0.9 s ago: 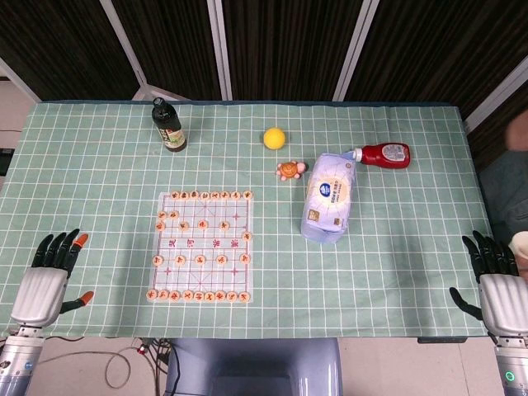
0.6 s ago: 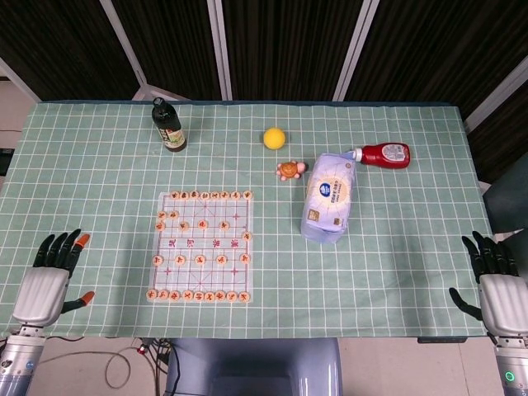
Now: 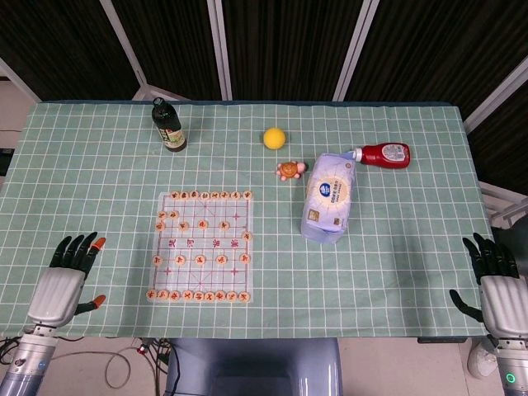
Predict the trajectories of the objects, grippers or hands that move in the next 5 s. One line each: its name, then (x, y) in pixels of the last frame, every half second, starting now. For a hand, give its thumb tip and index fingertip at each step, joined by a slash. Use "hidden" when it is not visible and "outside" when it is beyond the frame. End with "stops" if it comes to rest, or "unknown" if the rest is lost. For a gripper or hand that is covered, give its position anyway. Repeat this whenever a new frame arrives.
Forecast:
round wooden chess piece: (152, 294) (152, 294) (152, 294) (152, 294) (152, 294) (152, 294) (152, 294) (153, 293) (153, 286) (153, 276) (153, 273)
left hand: (104, 297)/(104, 239) (129, 301)/(135, 267) (139, 301)/(144, 281) (146, 302)/(151, 282) (151, 302)/(155, 282) (152, 301)/(155, 282) (152, 301)/(155, 283) (153, 300)/(156, 284) (153, 293)/(156, 279) (154, 283)/(156, 269) (154, 280)/(156, 266)

